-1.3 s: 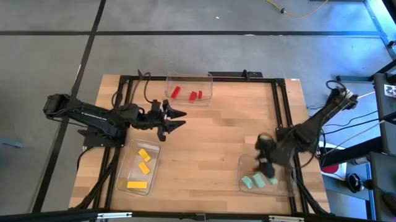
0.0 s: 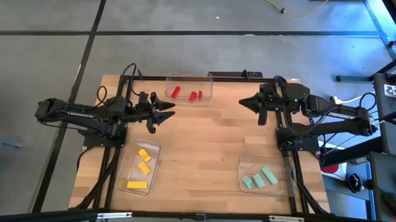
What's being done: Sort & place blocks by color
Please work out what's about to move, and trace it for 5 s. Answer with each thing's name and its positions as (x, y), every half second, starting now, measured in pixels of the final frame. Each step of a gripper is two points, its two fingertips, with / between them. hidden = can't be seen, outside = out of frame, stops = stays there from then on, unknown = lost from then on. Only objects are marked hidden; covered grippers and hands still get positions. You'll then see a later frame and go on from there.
robot's left gripper: (175, 105)/(175, 112) (175, 105)/(175, 112) (175, 110)/(175, 113) (167, 106)/(167, 106) (158, 110)/(158, 110) (156, 118)/(156, 118) (157, 129)/(157, 129) stops
robot's right gripper: (239, 102)/(239, 101) (239, 102)/(239, 102) (239, 102)/(239, 102) (239, 103)/(239, 103) (239, 107)/(239, 107) (239, 110)/(239, 110) (239, 110)/(239, 110) (239, 113)/(239, 113) (242, 122)/(242, 122) (253, 130)/(253, 130) (258, 124)/(258, 124)

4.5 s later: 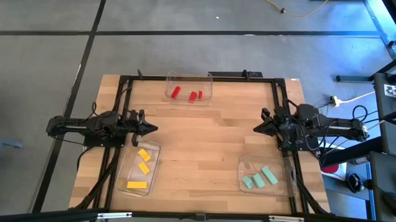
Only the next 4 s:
robot's right gripper: (253, 130)/(253, 130) (258, 124)/(258, 124) (248, 122)/(248, 122) stops

